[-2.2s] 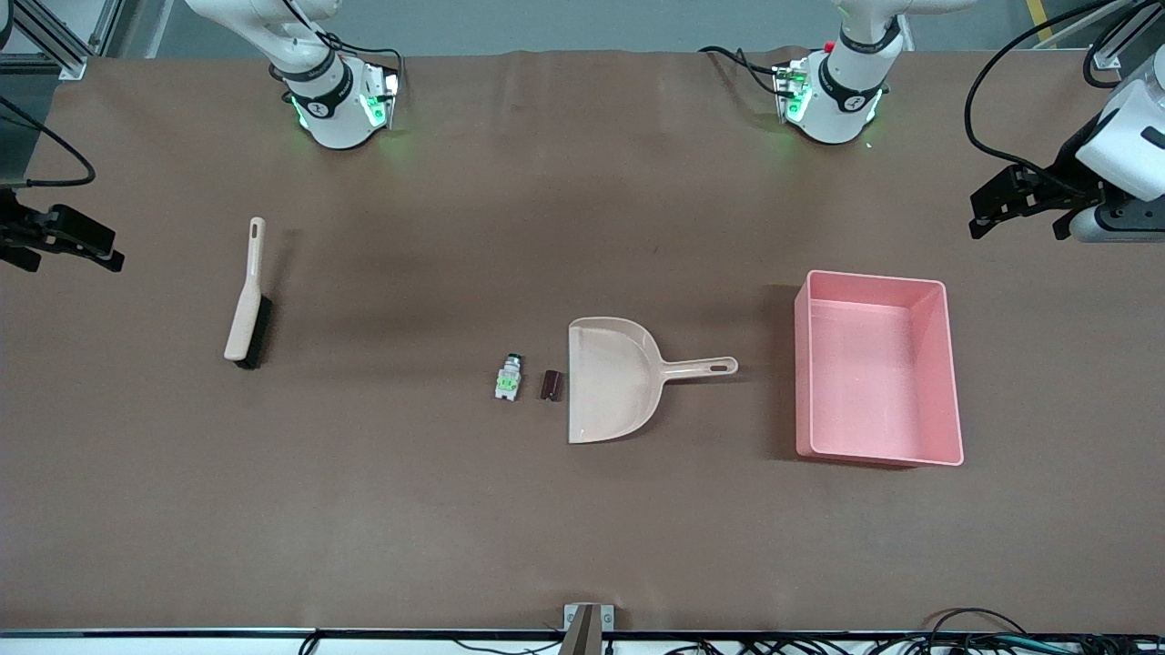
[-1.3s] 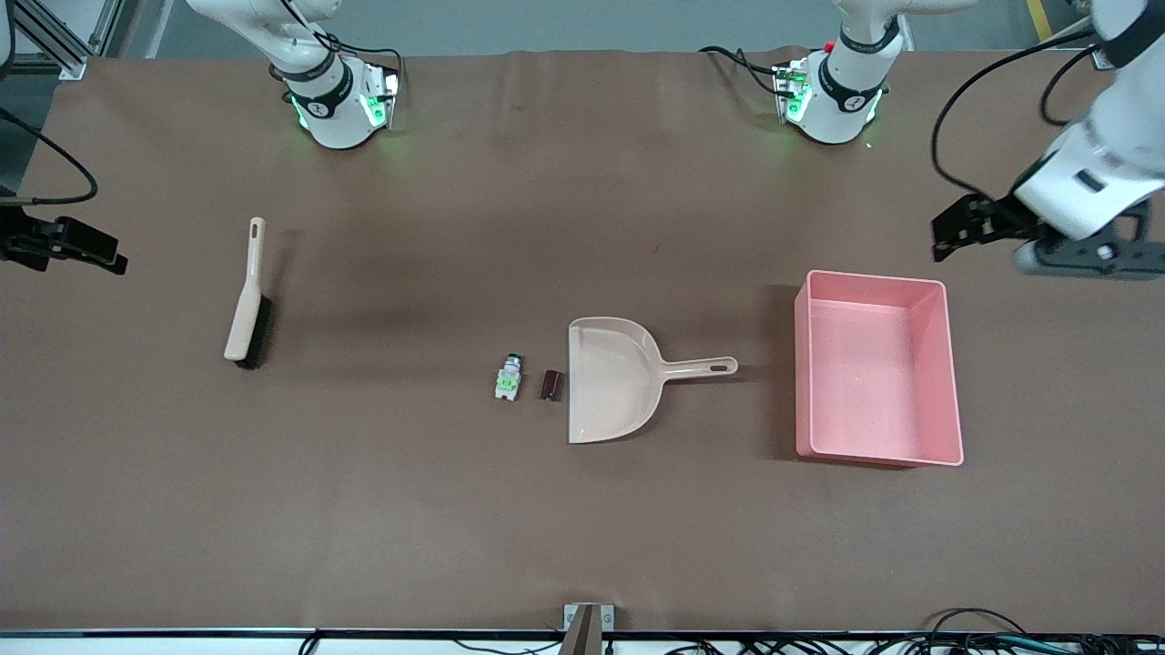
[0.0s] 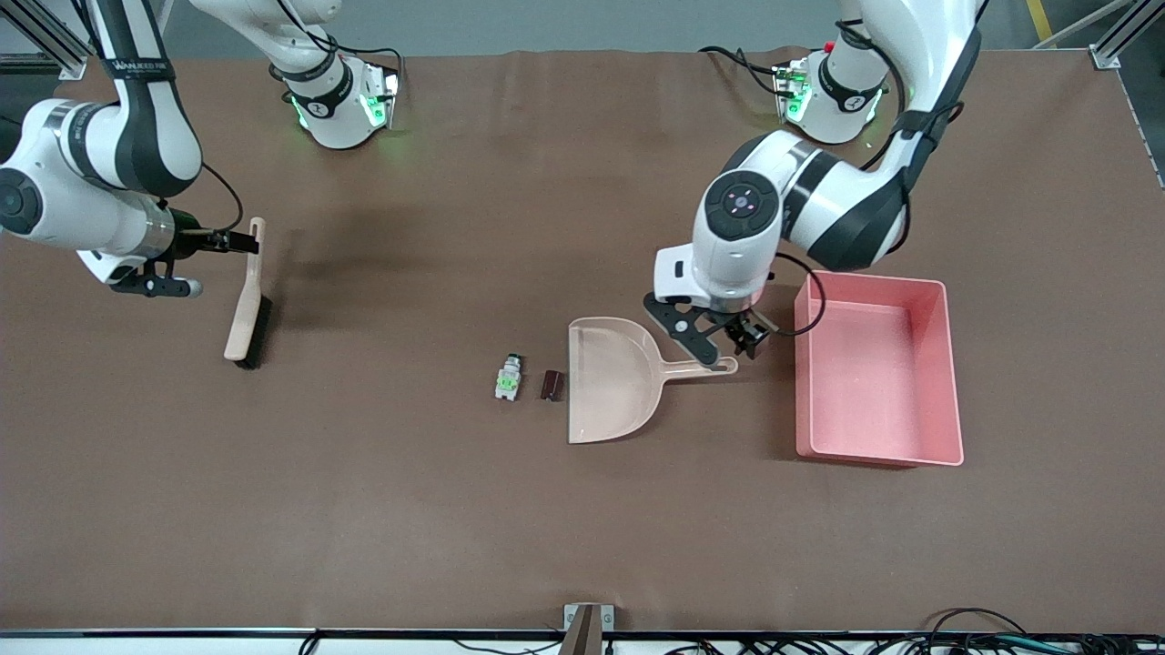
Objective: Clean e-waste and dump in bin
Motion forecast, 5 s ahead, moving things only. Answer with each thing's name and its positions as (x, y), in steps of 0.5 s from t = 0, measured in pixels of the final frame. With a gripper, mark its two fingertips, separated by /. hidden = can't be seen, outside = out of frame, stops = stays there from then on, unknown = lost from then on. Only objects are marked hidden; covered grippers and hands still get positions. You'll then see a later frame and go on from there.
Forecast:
robot's left gripper: (699, 313)/(740, 350) (696, 325)/(726, 370) (695, 332)/(715, 379) (692, 343)/(705, 387) (689, 348)/(696, 389) (687, 353)/(690, 389) (686, 353)/(689, 390) (684, 352)/(687, 388) stops
robot's right gripper: (206, 245)/(253, 248) (183, 228)/(227, 227) (207, 234)/(250, 232) (221, 241)/(263, 235) (232, 245)/(268, 240) (240, 253)/(269, 250) (244, 253)/(267, 253) (248, 255)/(270, 254) stops

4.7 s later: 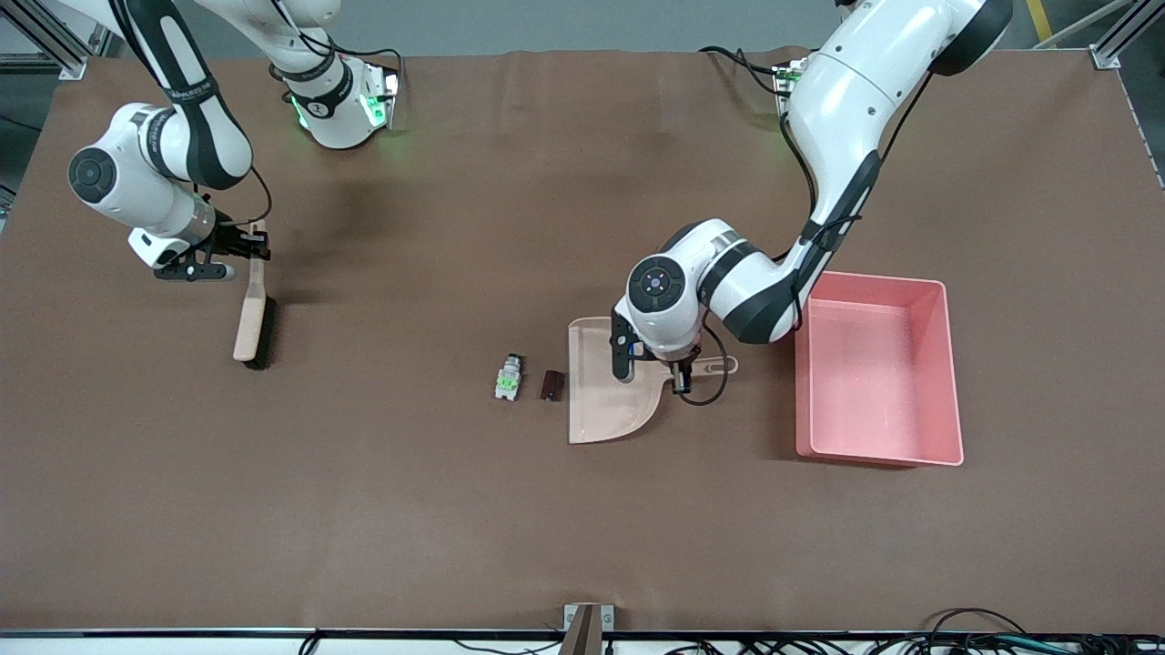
beige hand brush: (255, 302) (256, 300) (257, 309) (307, 307) (359, 305) (410, 308) (459, 319) (483, 328) (493, 337) (506, 339) (522, 338)
small white-green circuit module: (508, 378) (508, 378) (508, 378) (508, 378) (508, 378) (508, 378) (508, 378) (508, 378) (508, 378) (519, 377) (534, 378)
robot's right gripper: (253, 256)/(265, 255) (254, 253)/(266, 253) (252, 261)/(265, 261) (289, 266)/(301, 266) (357, 259)/(369, 259) (417, 251)/(429, 252) (469, 265)/(482, 267) (491, 280)/(503, 283) (499, 289)/(512, 292) (512, 292)/(524, 294) (529, 289)/(542, 291)

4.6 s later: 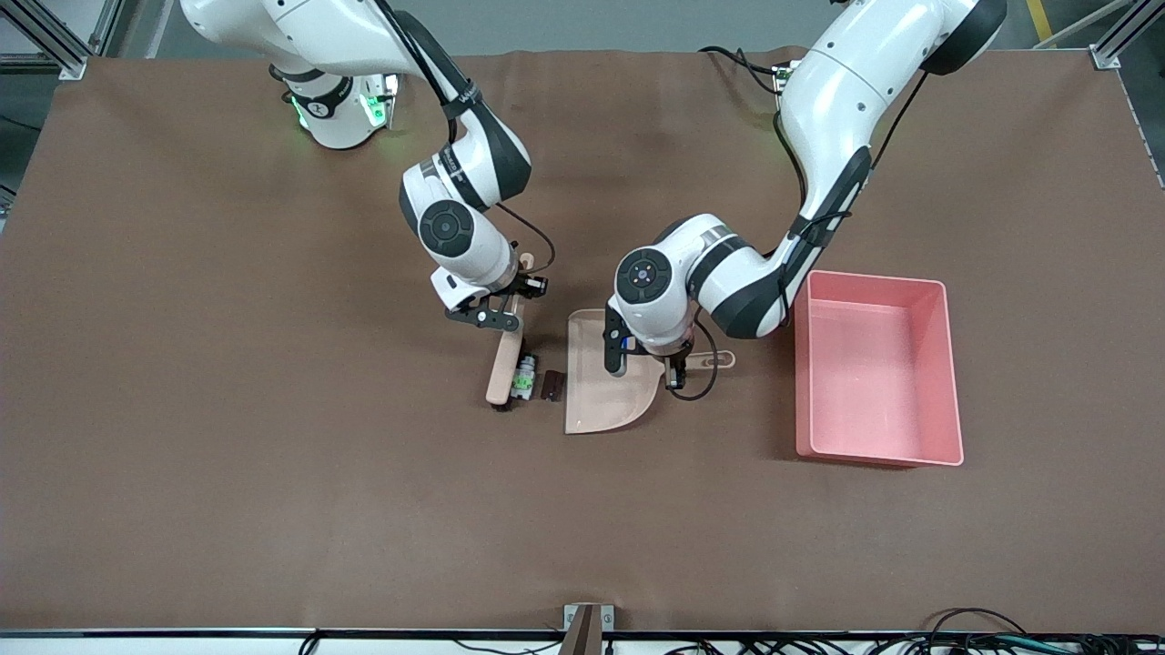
beige hand brush: (512, 338) (526, 338) (541, 338) (554, 338) (561, 337) (566, 338) (574, 338) (587, 337) (586, 337) (577, 338) (554, 340)
small white-green circuit module: (524, 377) (538, 378) (551, 380) (563, 380) (571, 379) (578, 381) (584, 384) stops
dark cylindrical capacitor: (552, 386) (560, 387) (568, 389) (586, 393) (616, 402) (620, 399) (608, 389) (616, 394) (613, 393) (610, 393) (602, 395)
robot's right gripper: (516, 291)/(529, 293) (536, 289)/(548, 291) (547, 290)/(560, 292) (559, 291)/(572, 293) (565, 288)/(578, 291) (575, 290)/(588, 292) (584, 290)/(597, 293) (598, 289)/(611, 292) (600, 290)/(613, 293) (586, 291)/(599, 294) (564, 289)/(577, 292)

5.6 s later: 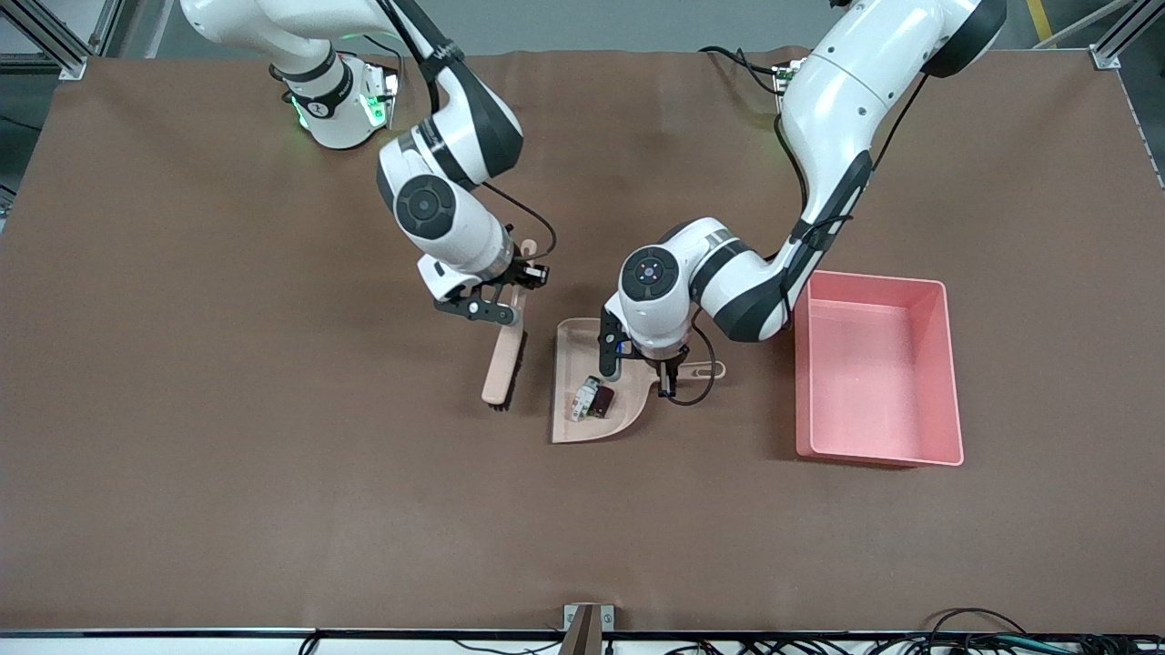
beige hand brush: (510, 335) (431, 322) (376, 309) (321, 297) (289, 295) (262, 295) stops
beige dustpan: (612, 378) (618, 388) (671, 400) (724, 411) (815, 406) (913, 398) (949, 387) (967, 377) (980, 370) (956, 385) (850, 397)
small white-green circuit module: (584, 398) (588, 408) (642, 422) (695, 436) (786, 430) (884, 420) (919, 409) (897, 404) (822, 407) (815, 409) hidden
dark cylindrical capacitor: (601, 402) (605, 412) (668, 425) (730, 438) (826, 436) (929, 430) (951, 413) (918, 404) (841, 407) (826, 408) hidden
robot's left gripper: (670, 369)/(670, 386) (673, 377)/(674, 395) (693, 388)/(696, 408) (786, 385)/(793, 406) (901, 395)/(909, 417) (997, 387)/(1003, 409) (1032, 373)/(1035, 394) (1056, 360)/(1060, 380) (1066, 350)/(1069, 372) (1063, 366)/(1068, 389) (930, 370)/(937, 392)
robot's right gripper: (516, 280)/(530, 283) (436, 265)/(450, 267) (366, 258)/(380, 260) (326, 244)/(339, 247) (291, 233)/(304, 235) (258, 245)/(271, 246) (268, 247)/(280, 248) stops

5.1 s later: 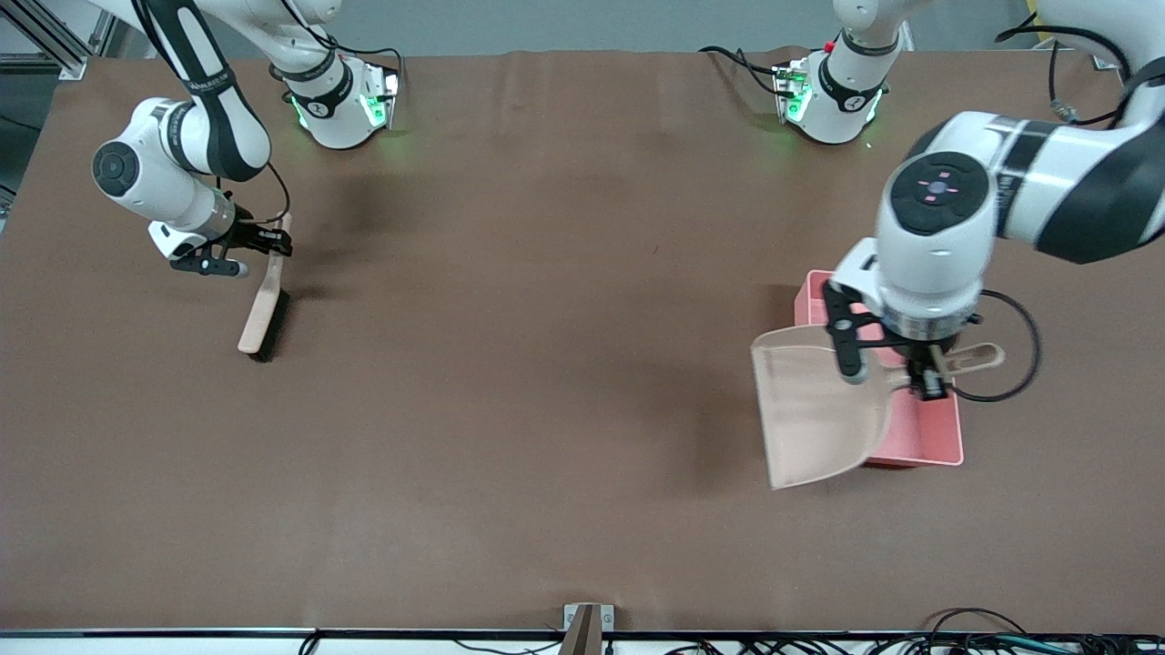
beige dustpan: (837, 398) (728, 393) (665, 385) (648, 382) stops
robot's left gripper: (913, 369)/(919, 391) (774, 368)/(779, 388) (720, 366)/(722, 384) (700, 371)/(701, 389) (701, 377)/(702, 394) (698, 363)/(705, 406) (753, 378)/(791, 423) (803, 374)/(869, 399) (871, 339)/(951, 348) (943, 276)/(1021, 271) (962, 231)/(1037, 222)
robot's right gripper: (267, 249)/(287, 251) (262, 249)/(287, 252) (239, 255)/(281, 259) (198, 252)/(245, 256) (141, 222)/(197, 224) (81, 169)/(149, 170) (25, 155)/(104, 161) outside/(67, 206) outside/(51, 230) outside/(41, 240) outside/(43, 241)

